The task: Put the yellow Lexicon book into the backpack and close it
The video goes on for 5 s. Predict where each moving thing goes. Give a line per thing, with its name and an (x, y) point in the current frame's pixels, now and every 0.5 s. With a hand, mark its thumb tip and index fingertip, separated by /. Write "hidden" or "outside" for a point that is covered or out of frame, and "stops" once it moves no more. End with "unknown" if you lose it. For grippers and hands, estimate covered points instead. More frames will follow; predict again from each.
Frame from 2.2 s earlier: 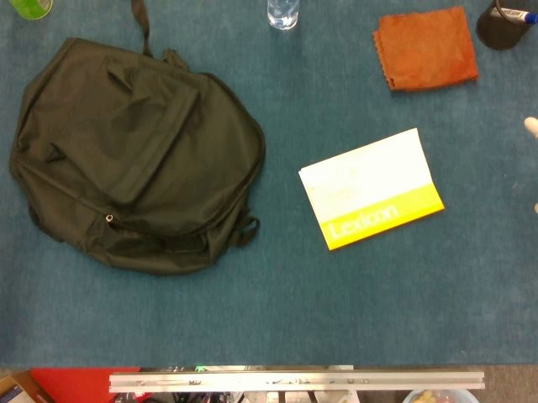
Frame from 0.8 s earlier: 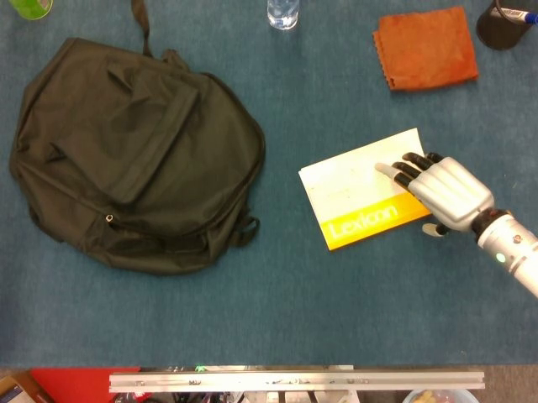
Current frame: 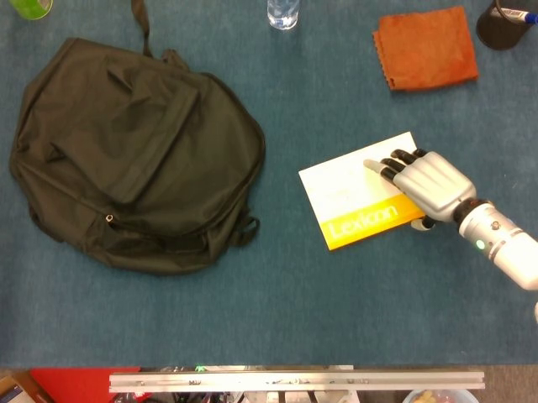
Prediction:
yellow and white Lexicon book: (369, 190) (369, 190) (368, 188) (361, 179) (354, 167) (354, 146) (372, 128) (424, 91) (448, 82) (455, 81) (462, 79)
left robot hand: outside outside outside outside outside outside outside (66, 204)/(96, 153) (132, 222)/(169, 181) (166, 233)/(208, 190) (180, 240)/(226, 189)
right robot hand: (412, 222)/(365, 162) (417, 222)/(369, 164) (414, 219)/(367, 163) (401, 204)/(364, 159) (389, 184)/(362, 158) (387, 159)/(377, 142) (414, 134)/(401, 108) (471, 93)/(466, 72) (495, 84)/(490, 63) (502, 84)/(497, 63) (510, 83)/(505, 62)

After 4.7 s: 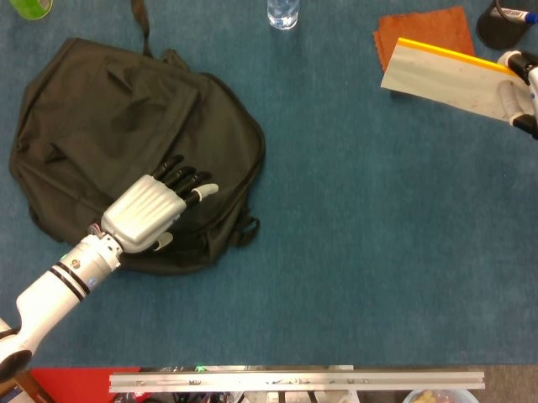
yellow and white Lexicon book: (458, 81) (465, 78) (470, 75) (473, 72) (451, 87) (396, 128) (340, 157) (316, 175) (268, 193) (227, 192) (223, 180)
dark backpack: (137, 157) (137, 157) (137, 157) (137, 157) (135, 156) (135, 153) (152, 156) (178, 170) stops
left robot hand: (171, 236)/(216, 187) (185, 239)/(229, 190) (189, 227)/(222, 187) (197, 201)/(211, 177) (186, 163)/(186, 147) (163, 138)/(157, 124) (169, 146)/(162, 134) (192, 155)/(185, 143) (195, 146)/(188, 133) (190, 138)/(182, 124) (188, 137)/(180, 123)
right robot hand: (505, 83)/(500, 62) (513, 82)/(509, 61) (518, 80)/(514, 59) (521, 77)/(517, 56) (502, 88)/(496, 67) (447, 122)/(433, 104) (385, 150)/(371, 134) (364, 164)/(347, 148) (318, 187)/(297, 172) (274, 185)/(249, 181) (259, 178)/(233, 179)

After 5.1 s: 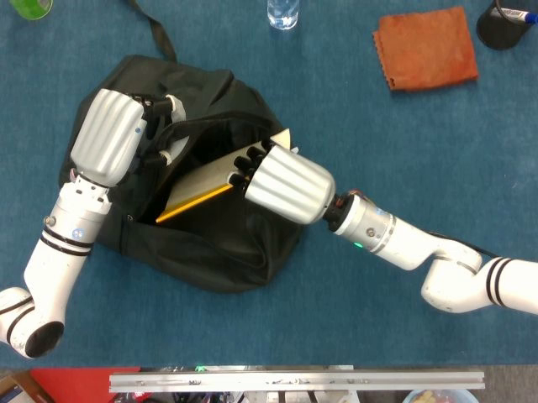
yellow and white Lexicon book: (223, 178) (223, 181) (213, 178) (212, 170) (221, 174) (225, 175) (213, 178) (223, 177) (236, 178) stops
left robot hand: (187, 137)/(180, 123) (186, 137)/(178, 123) (186, 139)/(178, 125) (184, 140)/(177, 127) (179, 137)/(171, 123) (177, 137)/(169, 123) (177, 137)/(168, 122) (176, 135)/(167, 121) (177, 135)/(169, 121) (177, 136)/(168, 122) (179, 140)/(172, 125)
right robot hand: (256, 177)/(230, 179) (248, 184)/(222, 191) (236, 182)/(210, 189) (240, 174)/(215, 172) (243, 182)/(214, 158) (248, 183)/(230, 167) (238, 182)/(220, 168) (247, 184)/(223, 160) (260, 175)/(218, 131) (266, 176)/(226, 130) (271, 177)/(232, 129)

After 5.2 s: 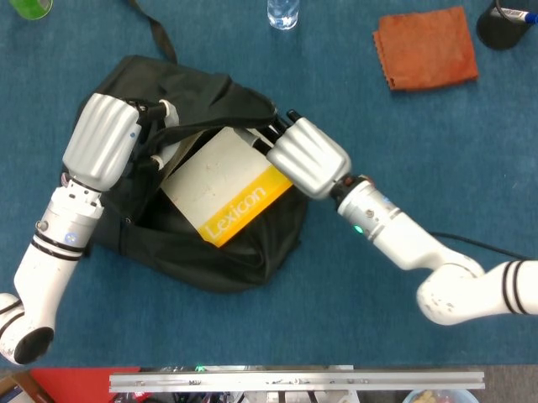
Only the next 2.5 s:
left robot hand: (180, 141)/(173, 127) (178, 159)/(188, 134) (181, 194)/(204, 145) (182, 232)/(219, 159) (142, 202)/(164, 129) (62, 171)/(64, 104)
right robot hand: (272, 177)/(235, 129) (356, 163)/(301, 99) (423, 145)/(375, 67) (480, 128)/(446, 39) (513, 133)/(488, 47) outside

